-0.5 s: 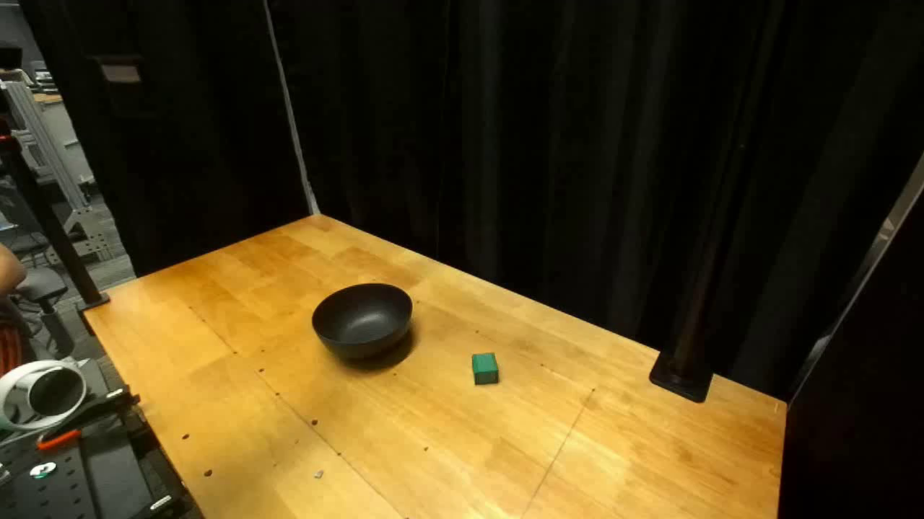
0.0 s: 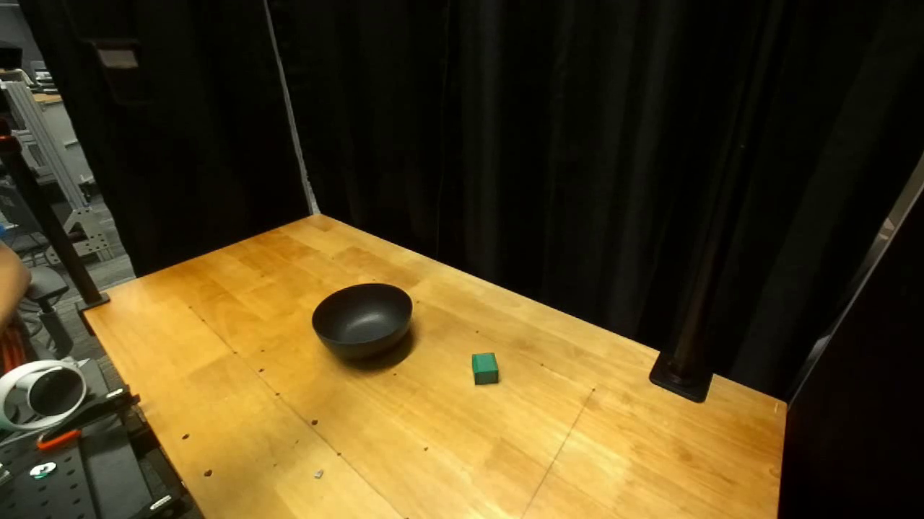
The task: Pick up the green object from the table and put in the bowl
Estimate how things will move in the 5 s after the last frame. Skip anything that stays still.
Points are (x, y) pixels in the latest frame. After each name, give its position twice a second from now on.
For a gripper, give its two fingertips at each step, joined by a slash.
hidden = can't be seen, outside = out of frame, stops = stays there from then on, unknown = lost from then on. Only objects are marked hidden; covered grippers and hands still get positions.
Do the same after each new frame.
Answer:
green block: (485, 369) (485, 369) (485, 369) (485, 369) (485, 369) (485, 369) (485, 369) (484, 368) (481, 360) (446, 315) (377, 280)
gripper: (135, 99)/(131, 59) (135, 101)/(131, 61) (300, 162)/(289, 140) (404, 266)/(396, 244) (446, 342)/(446, 305) (459, 369)/(460, 331) (477, 381)/(475, 344) (495, 384)/(494, 356) (490, 381)/(492, 362) (453, 324)/(454, 307) (377, 295)/(377, 279)

